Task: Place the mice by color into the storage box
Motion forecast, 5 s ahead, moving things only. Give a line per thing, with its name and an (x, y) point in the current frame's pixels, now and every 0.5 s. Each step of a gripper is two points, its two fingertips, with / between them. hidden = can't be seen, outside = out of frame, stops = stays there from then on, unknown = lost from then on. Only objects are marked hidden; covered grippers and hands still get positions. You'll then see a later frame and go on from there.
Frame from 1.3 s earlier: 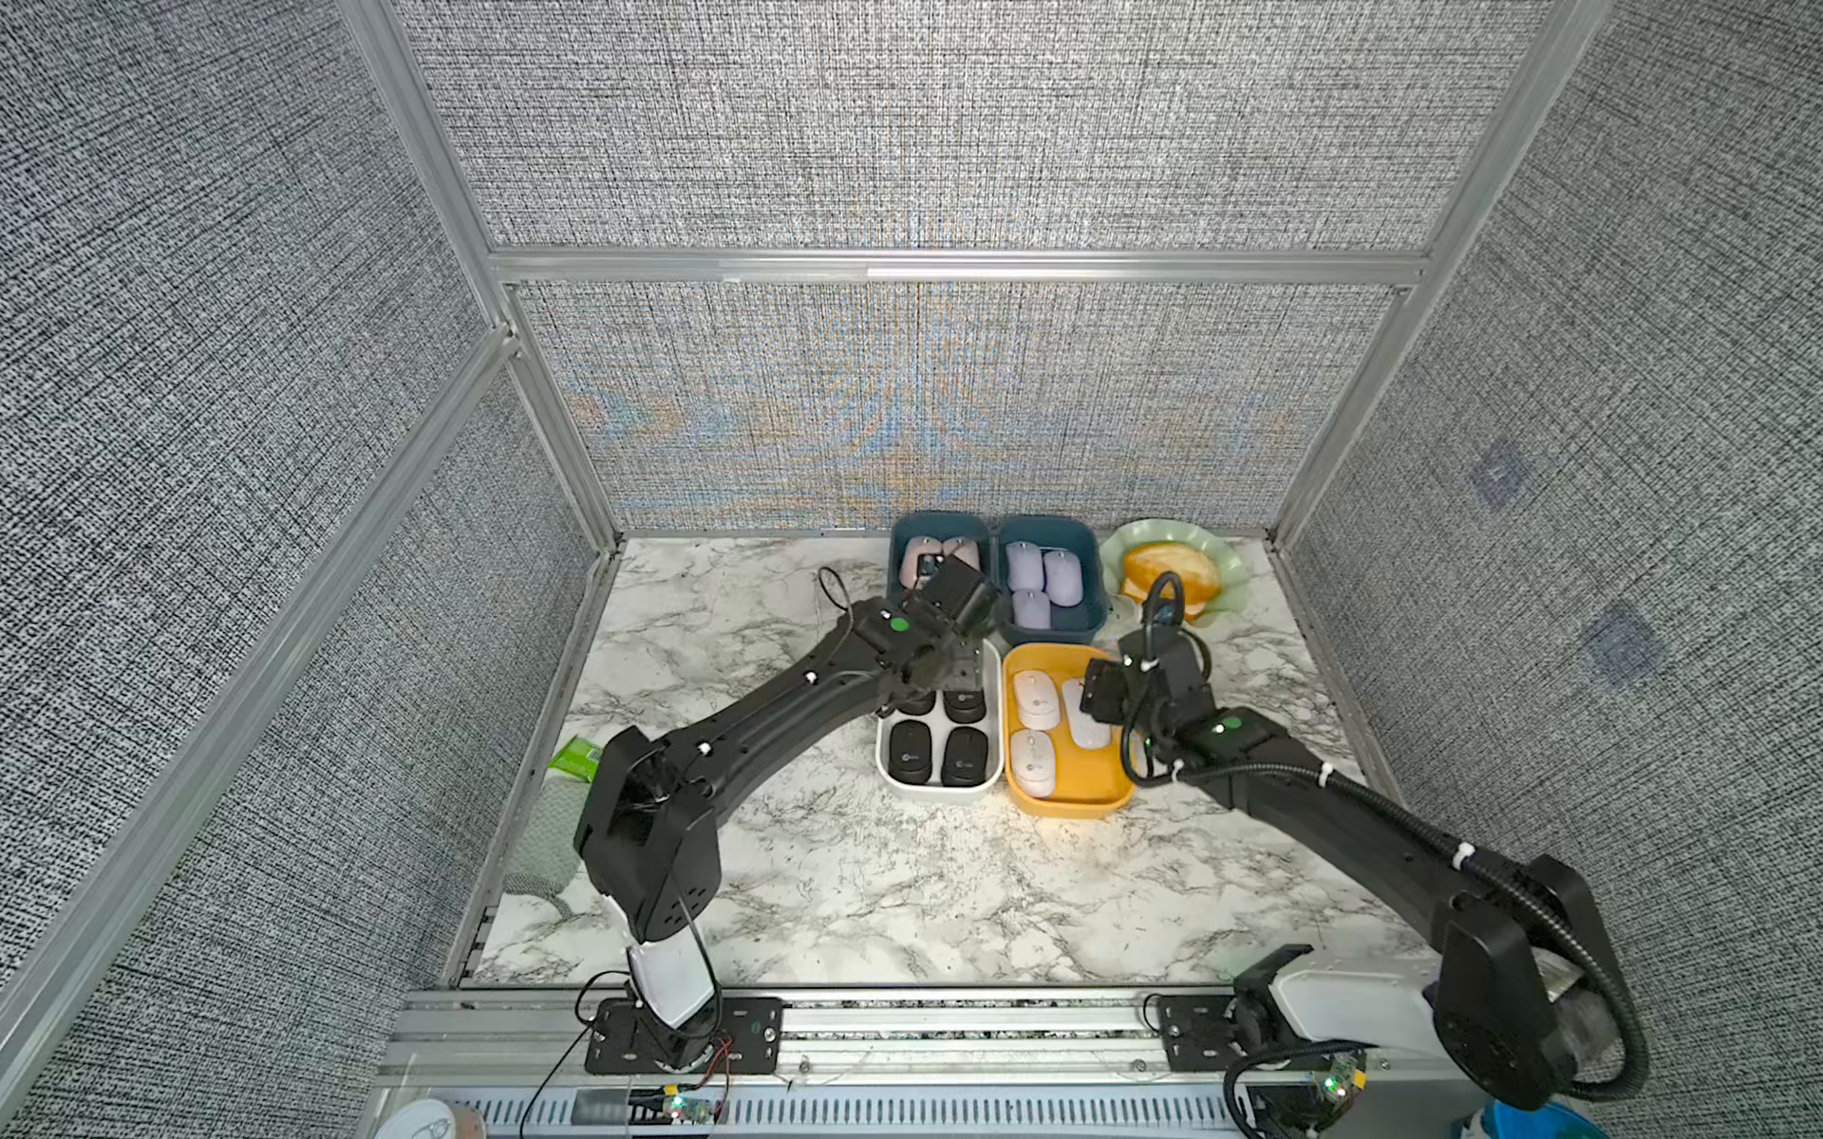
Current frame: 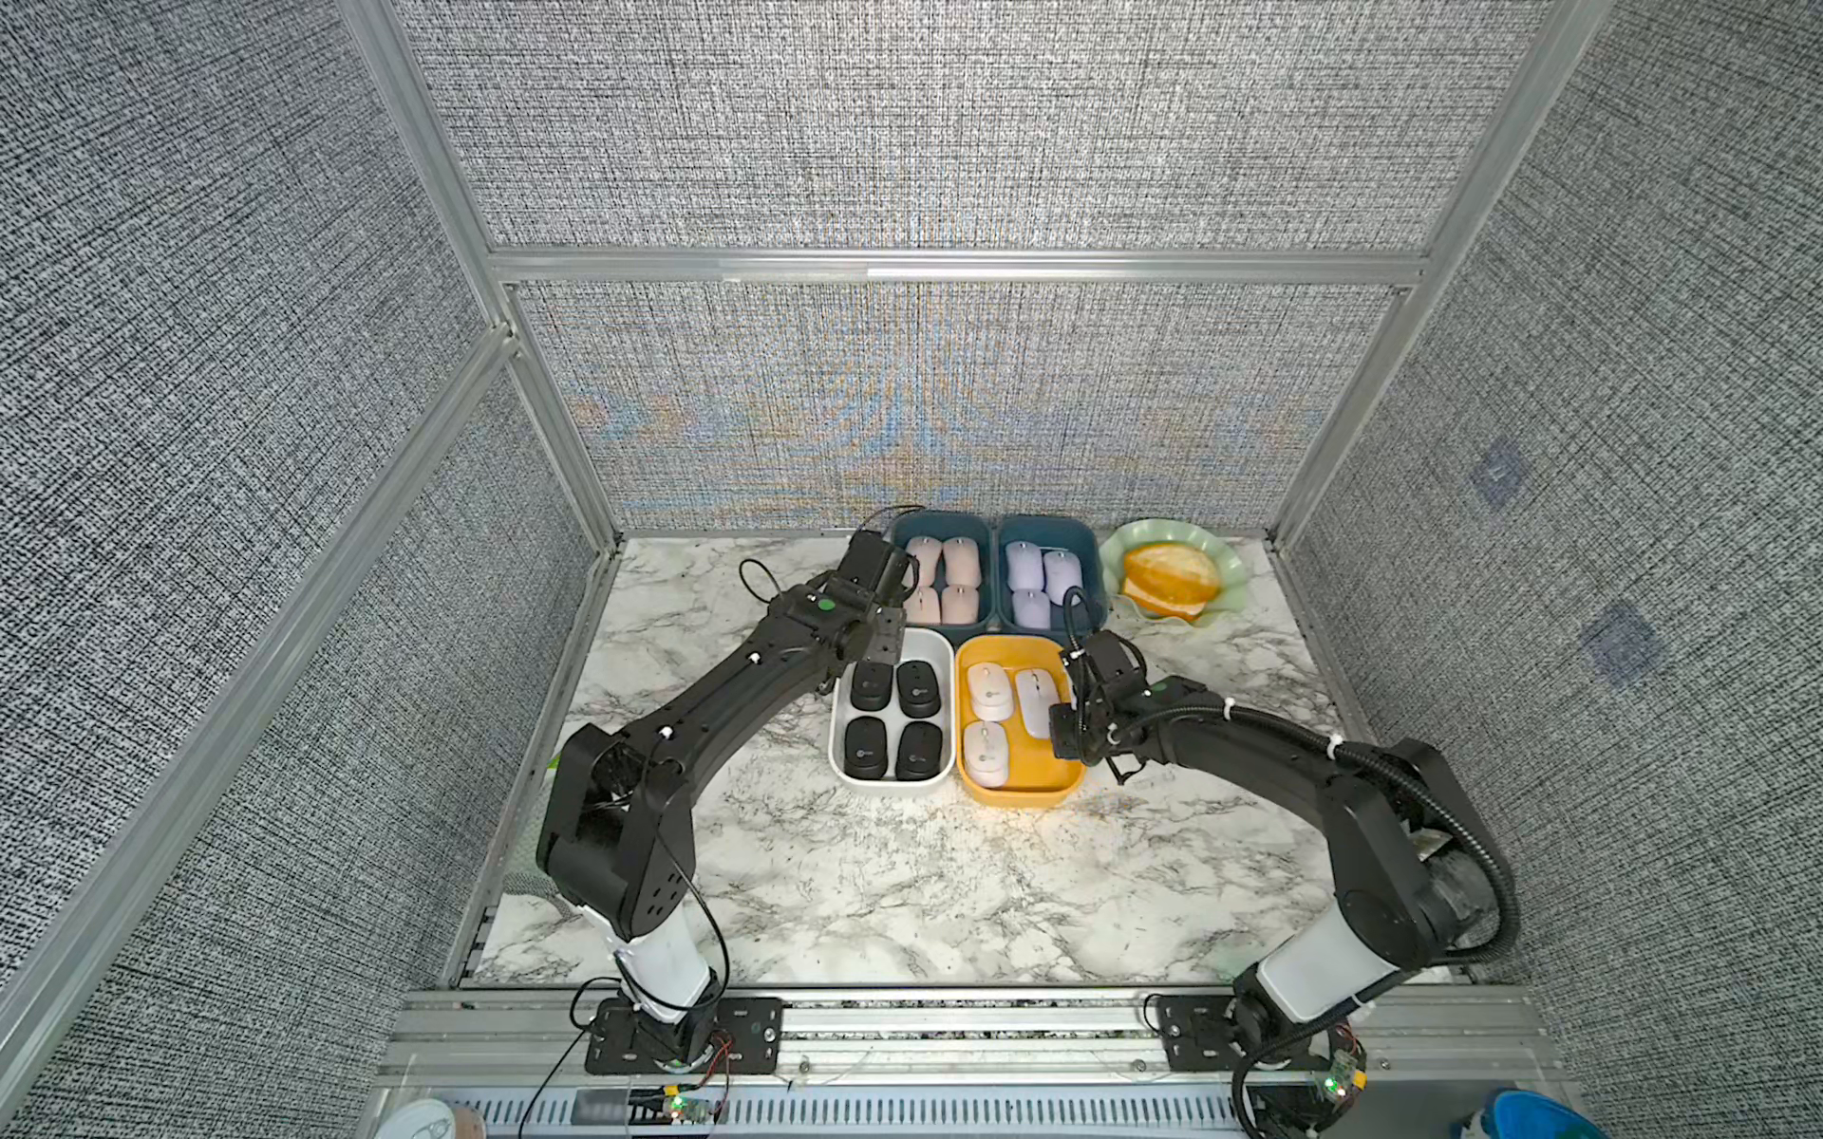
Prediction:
teal box with pink mice: (940, 572) (940, 572) (940, 572) (936, 572) (918, 571) (900, 569) stops
teal box with purple mice: (1048, 578) (1048, 578) (1048, 578) (1043, 578) (1022, 579) (1006, 582) stops
robot's left gripper: (835, 624)/(886, 631) (819, 617)/(872, 621) (815, 610)/(868, 612) (816, 613)/(869, 616) (823, 614)/(875, 617) (825, 613)/(877, 616) (815, 605)/(870, 607) (775, 607)/(857, 608) (754, 606)/(836, 616) (682, 618)/(761, 619) (668, 649)/(744, 648)
robot's right gripper: (1056, 736)/(1076, 734) (1098, 640)/(1137, 644) (1100, 598)/(1122, 603) (1091, 608)/(1105, 611) (1074, 613)/(1078, 614) (1057, 618)/(1061, 619) (1061, 599)/(1097, 607) (1083, 618)/(1149, 628) (1078, 622)/(1146, 618) (1109, 661)/(1179, 651) (1128, 652)/(1199, 647)

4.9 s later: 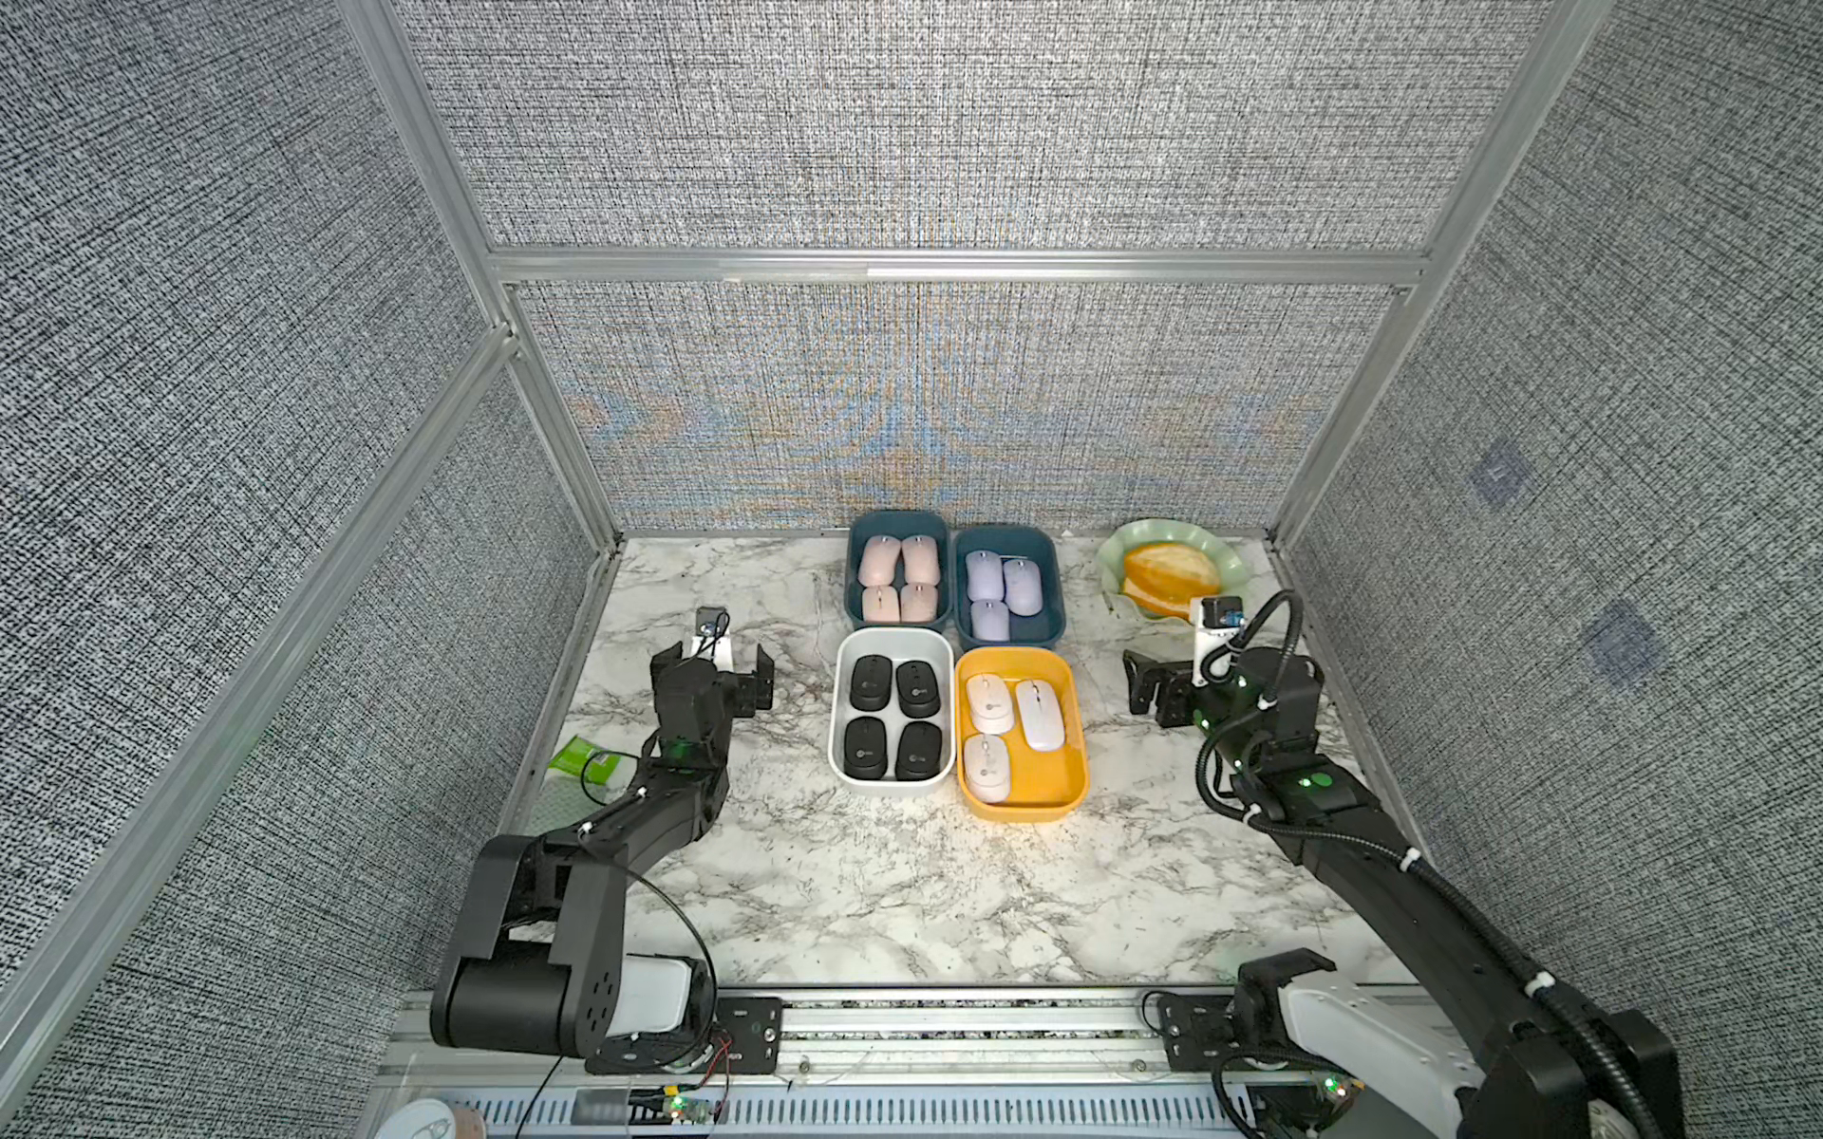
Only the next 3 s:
robot's left gripper: (682, 645)/(756, 648) (676, 681)/(748, 679) (660, 717)/(733, 709) (670, 690)/(743, 686) stops
robot's right gripper: (1125, 654)/(1197, 648) (1127, 656)/(1197, 651) (1119, 669)/(1187, 661) (1134, 700)/(1204, 688) (1145, 713)/(1213, 705) (1169, 684)/(1237, 689) (1167, 686)/(1235, 690)

